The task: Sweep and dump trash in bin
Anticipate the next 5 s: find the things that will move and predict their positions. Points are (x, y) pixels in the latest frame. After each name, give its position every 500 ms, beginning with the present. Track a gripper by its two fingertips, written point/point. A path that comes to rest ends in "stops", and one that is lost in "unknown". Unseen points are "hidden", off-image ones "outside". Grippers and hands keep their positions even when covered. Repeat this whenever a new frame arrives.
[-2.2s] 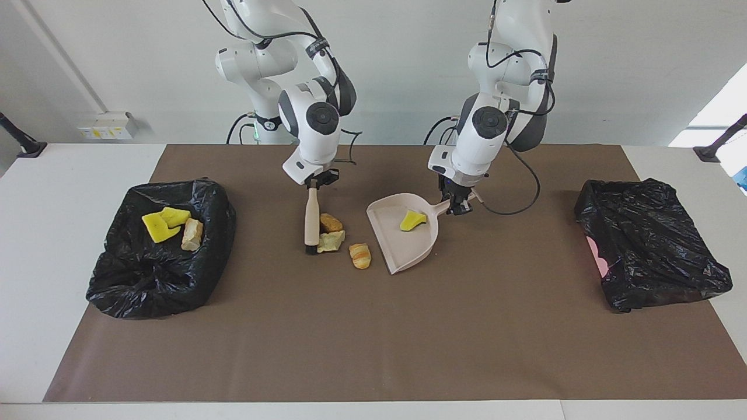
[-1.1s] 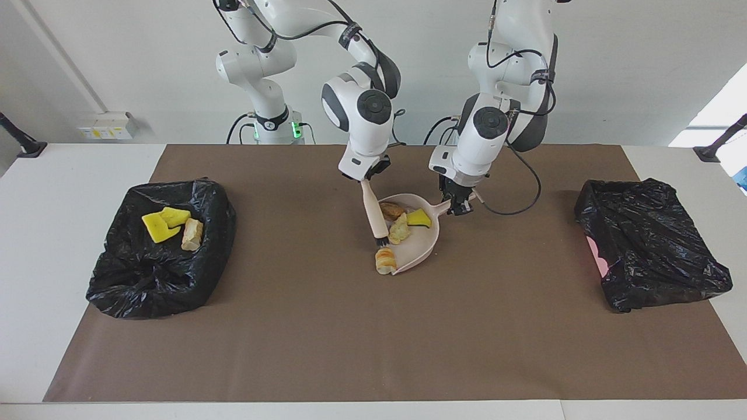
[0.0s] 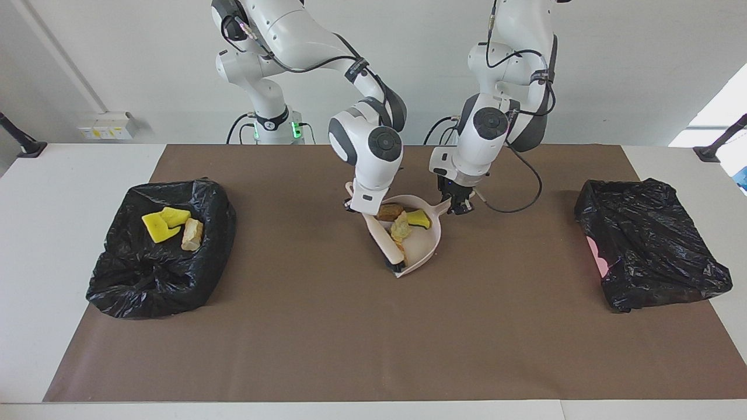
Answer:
beige hand brush: (377, 232) (380, 227) (345, 227) (368, 203) (394, 186) (407, 184) (404, 182) (403, 177) stops
pale pink dustpan: (407, 232) (414, 234) (448, 244) (526, 240) (601, 231) (656, 216) (686, 201) (685, 196) (694, 198) (701, 205) (674, 226)
yellow sponge piece: (418, 218) (419, 214) (451, 226) (520, 221) (585, 213) (636, 199) (665, 185) (665, 183) (657, 202) (665, 226) hidden
brown nugget: (390, 212) (391, 213) (417, 228) (487, 233) (559, 230) (614, 219) (637, 208) (616, 204) (605, 199) stops
pale bread chunk: (399, 226) (406, 217) (437, 231) (509, 231) (578, 224) (631, 211) (658, 201) (640, 200) (631, 209) (636, 211) hidden
small striped croissant: (396, 249) (414, 243) (446, 260) (529, 260) (606, 252) (663, 235) (691, 221) (669, 223) (634, 246) (637, 244) hidden
robot's left gripper: (444, 205)/(450, 213) (448, 205)/(454, 213) (478, 209)/(487, 216) (538, 197)/(549, 203) (603, 182)/(615, 187) (654, 165)/(665, 168) (693, 151)/(707, 154) (713, 148)/(727, 154) (740, 147)/outside outside (714, 170)/(731, 177)
robot's right gripper: (358, 211)/(365, 207) (357, 203)/(364, 200) (324, 197)/(332, 194) (356, 173)/(364, 173) (393, 153)/(400, 153) (398, 159)/(405, 159) (393, 151)/(414, 151) (383, 152)/(412, 152) (338, 149)/(372, 143) (257, 157)/(296, 153) (194, 161)/(234, 162)

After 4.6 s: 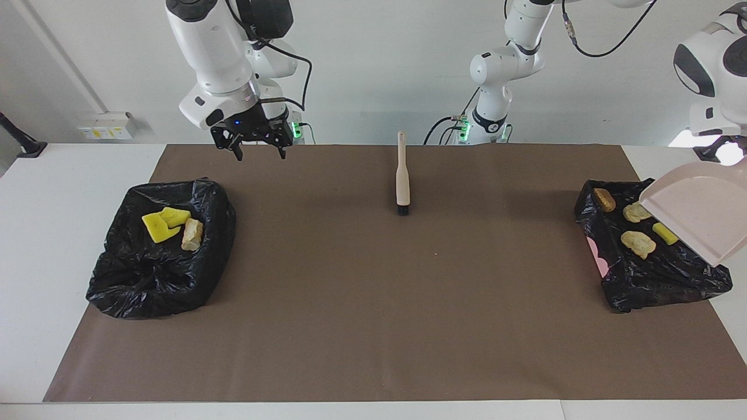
pale pink dustpan: (703, 207) (666, 231) (602, 253) (497, 273) (435, 282) (407, 285) (393, 285) stops
robot's left gripper: outside (700, 175)/(716, 181) (605, 195)/(619, 198) (487, 217)/(500, 219) (418, 235)/(429, 237) (405, 239)/(416, 241) (394, 240)/(405, 242) (401, 242)/(428, 244) (463, 224)/(497, 223) (532, 206)/(568, 207) (556, 173)/(596, 173)
robot's right gripper: (242, 158)/(282, 156) (180, 161)/(221, 161) (159, 145)/(201, 147) (159, 139)/(201, 142) (152, 138)/(194, 141) (153, 138)/(194, 140) (148, 141)/(190, 143) (149, 140)/(190, 143) (149, 143)/(191, 146) (146, 148)/(187, 152) (148, 148)/(189, 152)

